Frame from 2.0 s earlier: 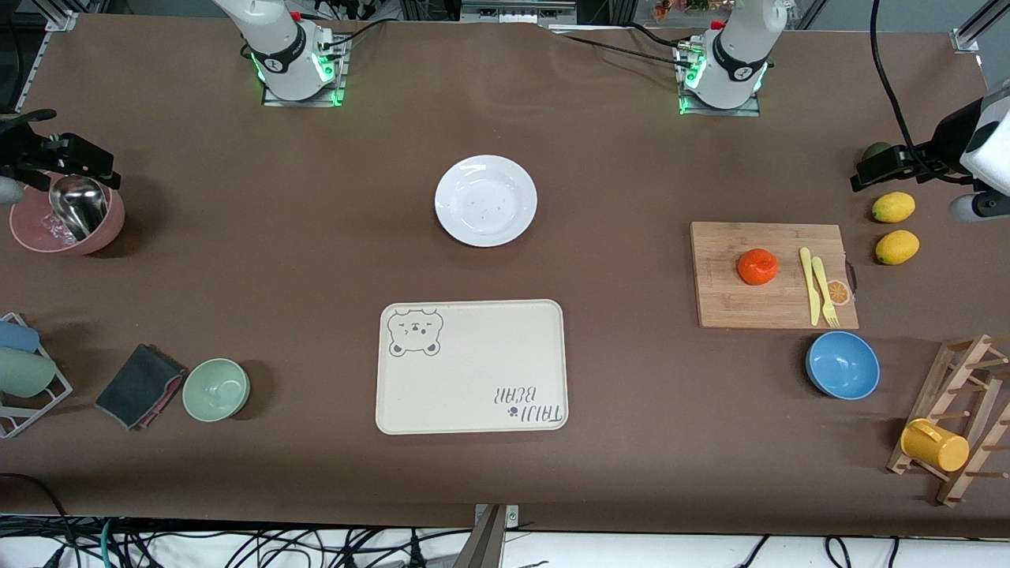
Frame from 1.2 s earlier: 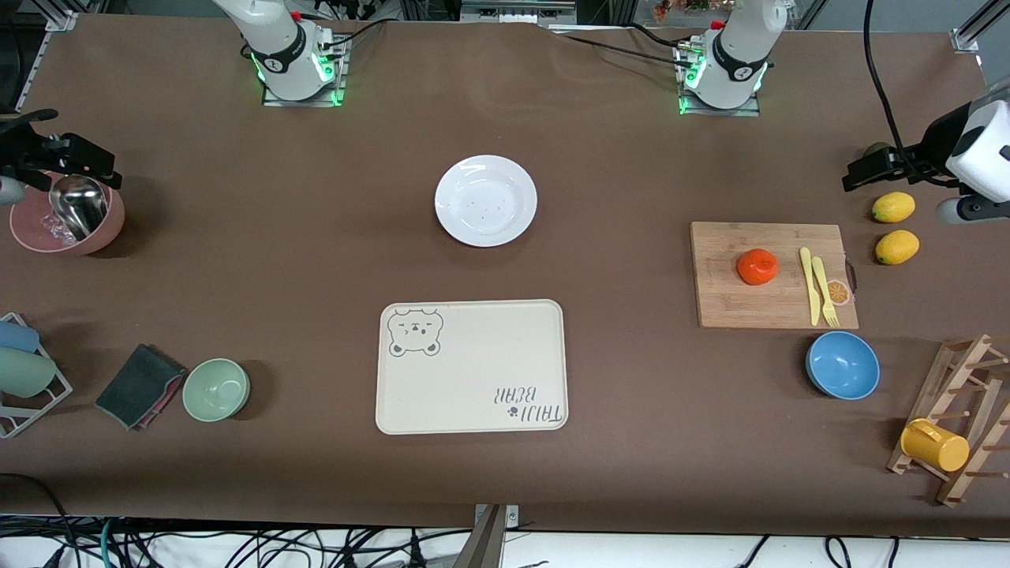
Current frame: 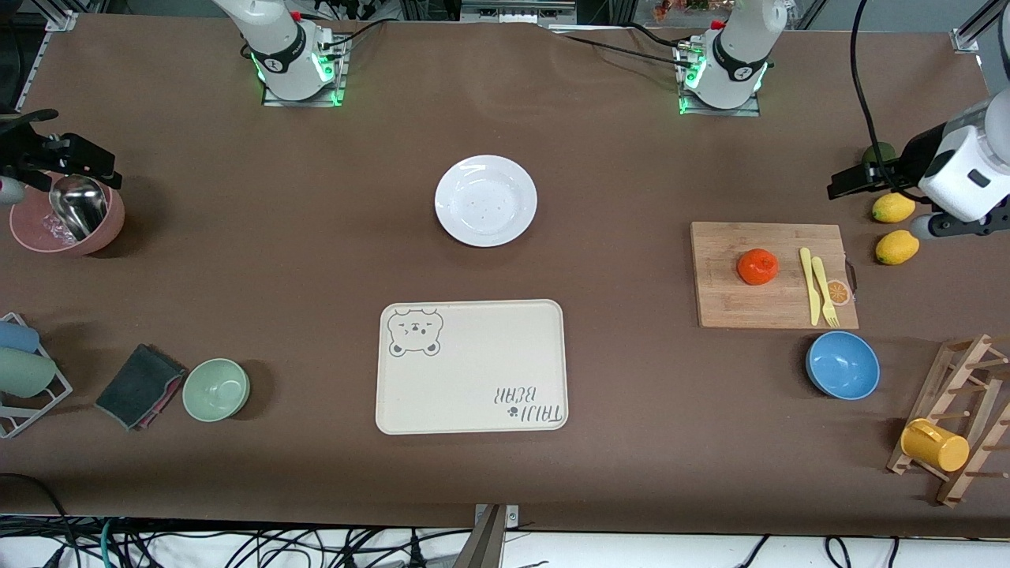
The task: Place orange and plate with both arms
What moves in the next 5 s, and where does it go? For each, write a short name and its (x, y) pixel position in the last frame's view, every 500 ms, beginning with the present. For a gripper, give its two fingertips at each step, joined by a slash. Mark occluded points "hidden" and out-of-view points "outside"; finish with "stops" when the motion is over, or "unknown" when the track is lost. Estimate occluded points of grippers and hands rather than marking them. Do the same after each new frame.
orange fruit: (757, 267) (757, 267) (757, 267) (757, 267) (757, 267) (757, 267) (757, 267) (757, 268) (710, 266) (618, 237) (538, 201)
robot's left gripper: (830, 193)/(887, 187) (812, 210)/(865, 203) (806, 216)/(858, 209) (810, 215)/(861, 208) (779, 247)/(824, 240) (751, 266)/(791, 260) (737, 270)/(775, 264) (737, 267)/(768, 262) (695, 263)/(730, 260) (595, 235)/(632, 235) (514, 188)/(550, 190)

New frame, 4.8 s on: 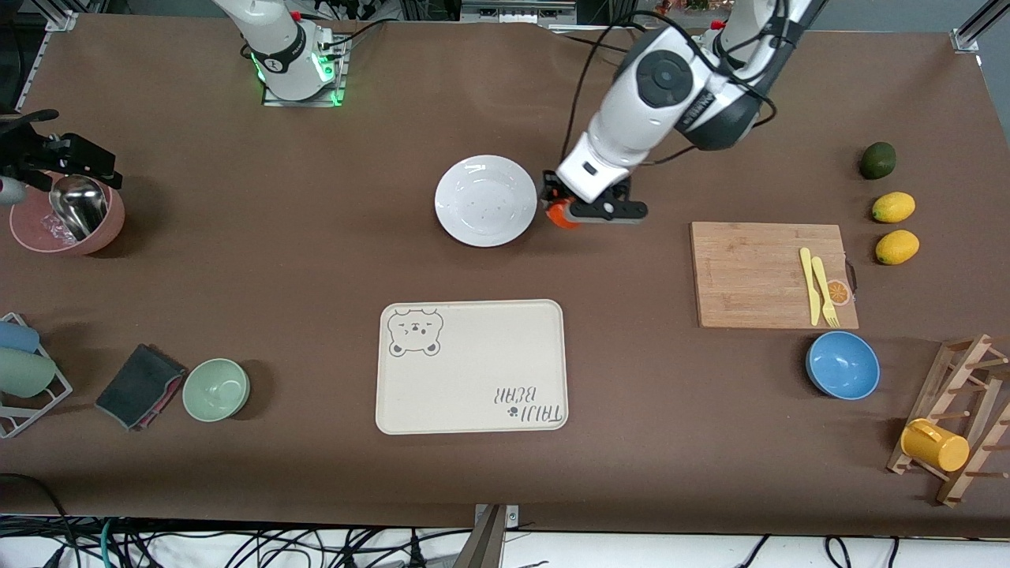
orange fruit: (565, 211) (502, 188) (495, 196) (490, 204) stops
robot's left gripper: (547, 204)/(583, 206) (483, 182)/(517, 183) (475, 196)/(507, 193) (471, 206)/(501, 202) (471, 213)/(508, 207) (513, 227)/(554, 214) (621, 240)/(669, 228) (734, 223)/(787, 211) (847, 189)/(905, 178) (845, 186)/(904, 178) (860, 192)/(922, 187)
robot's right gripper: (52, 185)/(116, 182) (52, 185)/(116, 182) (52, 185)/(116, 182) (52, 185)/(116, 182) (53, 184)/(117, 182) (102, 187)/(161, 180) (236, 192)/(278, 176) (352, 202)/(383, 190) (393, 201)/(415, 183) (433, 217)/(448, 198) (450, 213)/(459, 200)

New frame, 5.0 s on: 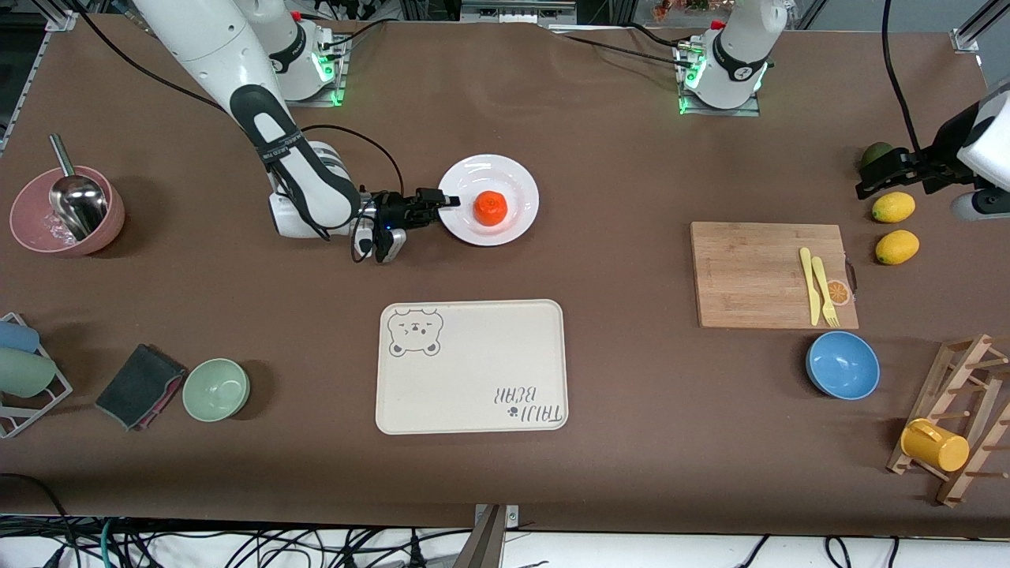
orange fruit: (491, 207) (495, 205) (497, 212) (492, 237) (455, 288) (451, 323) (465, 348) (479, 372) stops
white plate: (488, 200) (492, 197) (496, 197) (490, 222) (453, 270) (450, 304) (465, 329) (480, 353) stops
robot's left gripper: (860, 192)/(922, 187) (859, 192)/(921, 188) (861, 191)/(922, 186) (861, 191)/(923, 186) (863, 187)/(925, 182) (865, 184)/(927, 179) (864, 181)/(926, 176) (863, 180)/(925, 175) (865, 180)/(926, 175) (862, 178)/(924, 173) (846, 176)/(908, 173)
robot's right gripper: (450, 213)/(459, 200) (455, 209)/(460, 203) (458, 207)/(458, 206) (457, 223)/(457, 222) (404, 274)/(405, 273) (403, 334)/(404, 333) (434, 351)/(435, 351) (429, 359)/(436, 357) (388, 354)/(414, 348) (278, 348)/(322, 334) (150, 288)/(206, 282)

